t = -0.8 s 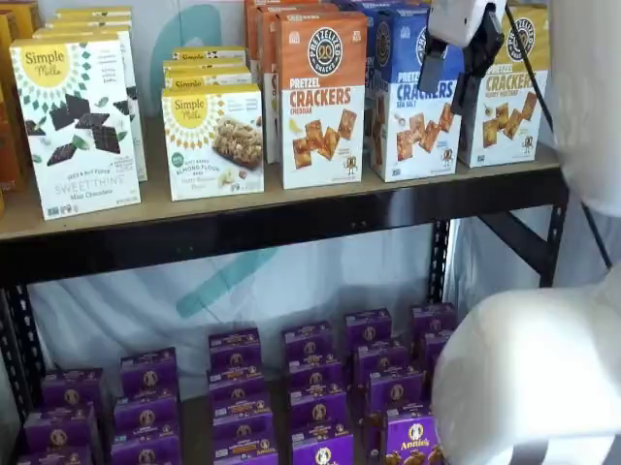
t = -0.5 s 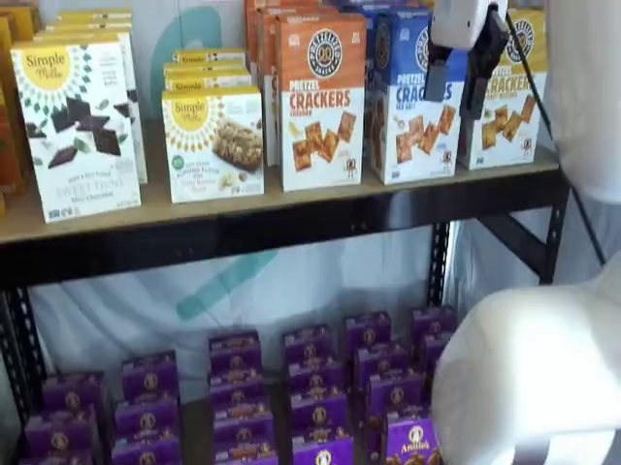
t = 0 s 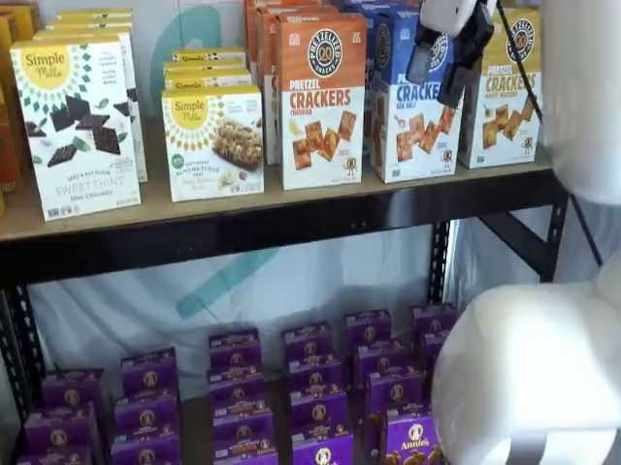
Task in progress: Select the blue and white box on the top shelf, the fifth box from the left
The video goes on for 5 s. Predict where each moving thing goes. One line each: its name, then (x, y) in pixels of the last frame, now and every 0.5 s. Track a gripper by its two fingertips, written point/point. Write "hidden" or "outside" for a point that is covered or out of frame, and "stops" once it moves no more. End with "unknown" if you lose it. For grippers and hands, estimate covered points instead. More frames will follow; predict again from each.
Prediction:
robot gripper: (415, 81)/(447, 106) (401, 43)/(422, 77) (399, 16)/(414, 47) (397, 5)/(410, 29) (398, 6)/(409, 26) (398, 12)/(410, 32) (400, 18)/(412, 38) (402, 23)/(414, 42) (406, 31)/(419, 48) (409, 39)/(423, 55) (413, 47)/(427, 62)

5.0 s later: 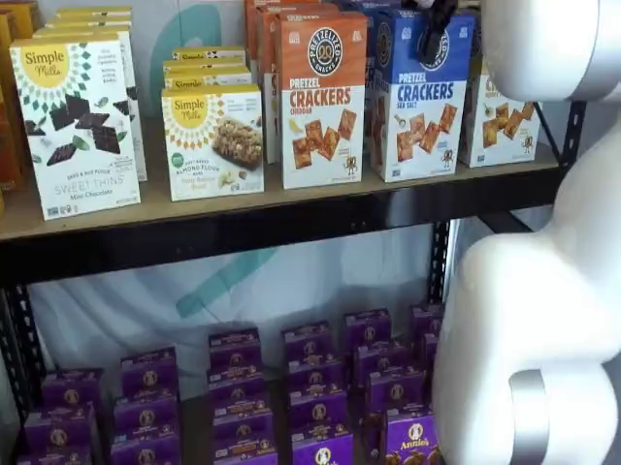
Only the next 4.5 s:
blue and white pretzel crackers box: (419, 95) (420, 96) (420, 96) (420, 96) (421, 98) (429, 99) (437, 100) (445, 111) (451, 127) (458, 144)
robot gripper: (413, 47)/(427, 62) (415, 53)/(427, 66) (416, 56)/(427, 67) (416, 55)/(427, 67) (416, 55)/(427, 67) (424, 56)/(435, 67) (432, 57)/(444, 68) (440, 66)/(452, 77) (447, 81)/(459, 94) (453, 97)/(467, 110)

